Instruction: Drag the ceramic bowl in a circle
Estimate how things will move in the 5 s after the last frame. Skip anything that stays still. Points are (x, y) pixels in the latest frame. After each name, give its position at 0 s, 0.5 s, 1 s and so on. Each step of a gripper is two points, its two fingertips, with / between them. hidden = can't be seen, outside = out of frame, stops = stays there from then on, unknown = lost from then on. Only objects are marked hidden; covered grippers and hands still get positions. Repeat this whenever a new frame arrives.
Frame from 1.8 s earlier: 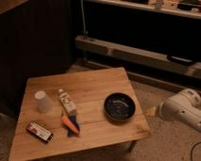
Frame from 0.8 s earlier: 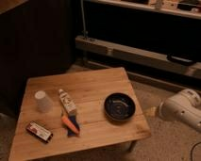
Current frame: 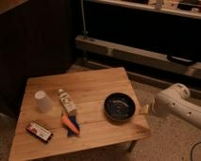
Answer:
black ceramic bowl: (120, 107) (120, 107) (119, 107) (118, 106) (118, 106) (118, 106) (118, 106) (118, 106) (118, 106) (118, 106) (113, 108)
robot's right gripper: (162, 118)/(139, 113) (156, 120)/(135, 115) (153, 120)/(131, 117) (155, 115)/(133, 112) (158, 112)/(136, 107) (156, 114)/(134, 108) (152, 114)/(132, 108) (145, 115)/(125, 111) (139, 115)/(120, 112) (132, 115)/(117, 113) (125, 115)/(122, 115)

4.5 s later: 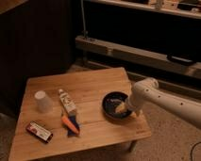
black ceramic bowl: (118, 106) (113, 108) (110, 112) (114, 108) (120, 103) (112, 102) (105, 111) (111, 121) (122, 127) (117, 118) (112, 109)
robot's right gripper: (132, 115)/(117, 113) (125, 115)/(122, 115) (123, 115)/(122, 115) (127, 107)/(126, 107) (133, 104)/(132, 104) (122, 103)/(121, 103) (115, 109)/(114, 109) (127, 121)/(125, 122) (142, 121)/(140, 121) (143, 109)/(142, 108) (127, 103)/(126, 103)

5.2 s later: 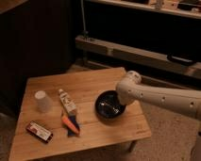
black ceramic bowl: (111, 105) (118, 116) (126, 127) (131, 118) (119, 108) (103, 118) (104, 136) (116, 135) (130, 116) (125, 103) (112, 104)
robot's right gripper: (122, 105)/(121, 105) (123, 117)/(122, 118) (142, 125)/(140, 125) (146, 112)/(144, 112) (128, 104)/(127, 104) (115, 113)/(113, 114) (120, 130)/(119, 131) (136, 129)/(135, 130) (146, 113)/(144, 113) (134, 100)/(133, 100) (122, 102)/(120, 103)

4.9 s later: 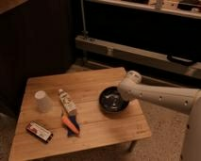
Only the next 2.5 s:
black ceramic bowl: (114, 100) (106, 118) (102, 131) (114, 122) (126, 112) (133, 107)
robot's right gripper: (124, 100)/(123, 101) (114, 114)/(113, 114) (116, 130)/(115, 130) (131, 128)/(130, 128) (146, 112)/(145, 112) (140, 101)/(139, 101)

